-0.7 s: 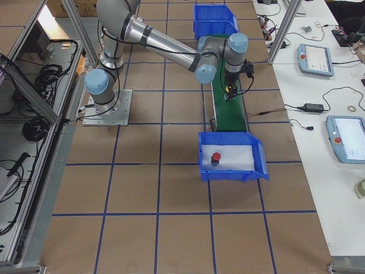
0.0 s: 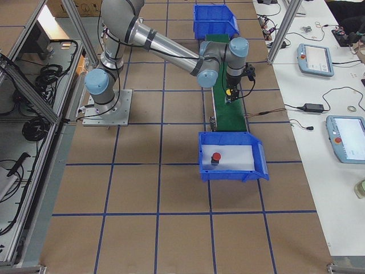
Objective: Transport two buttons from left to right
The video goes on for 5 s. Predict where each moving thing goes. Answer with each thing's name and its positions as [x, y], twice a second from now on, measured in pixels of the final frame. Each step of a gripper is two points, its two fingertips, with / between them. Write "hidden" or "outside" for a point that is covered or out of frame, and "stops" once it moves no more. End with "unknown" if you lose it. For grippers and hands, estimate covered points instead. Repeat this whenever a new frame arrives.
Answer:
yellow push button: [228, 96] [231, 101] [234, 106] [237, 111] [236, 125] [234, 138] [233, 151] stops
robot's right gripper: [229, 87]/[233, 100] [230, 90]/[233, 100] [232, 93]/[234, 98] [240, 106]/[242, 112] [238, 127]/[240, 135] [237, 143]/[239, 151] [235, 146]/[237, 154] [234, 144]/[237, 157] [232, 131]/[235, 148] [217, 102]/[220, 119] [205, 68]/[210, 81]

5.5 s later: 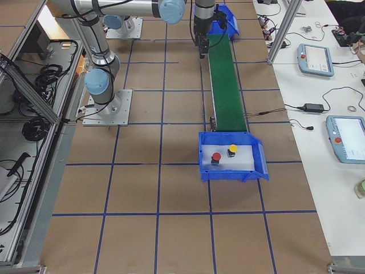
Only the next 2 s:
robot's right gripper: [197, 46]/[202, 58] [193, 38]/[195, 51] [197, 40]/[199, 52] stops

